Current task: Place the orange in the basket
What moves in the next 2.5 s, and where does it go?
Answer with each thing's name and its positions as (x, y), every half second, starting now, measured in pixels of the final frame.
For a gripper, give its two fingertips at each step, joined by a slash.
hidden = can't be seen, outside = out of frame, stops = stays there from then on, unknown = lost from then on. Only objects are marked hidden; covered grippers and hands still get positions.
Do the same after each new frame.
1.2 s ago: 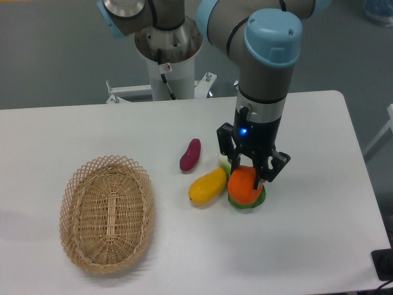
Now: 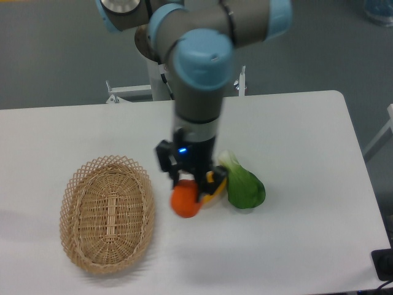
orange: (186, 200) (133, 217) (102, 225) (103, 224) (106, 225) (107, 224)
gripper: (201, 197)/(178, 186) (124, 221)/(103, 212) (113, 225)/(95, 215) (112, 222)/(95, 212) (118, 225)/(89, 208) (133, 223)/(100, 208)

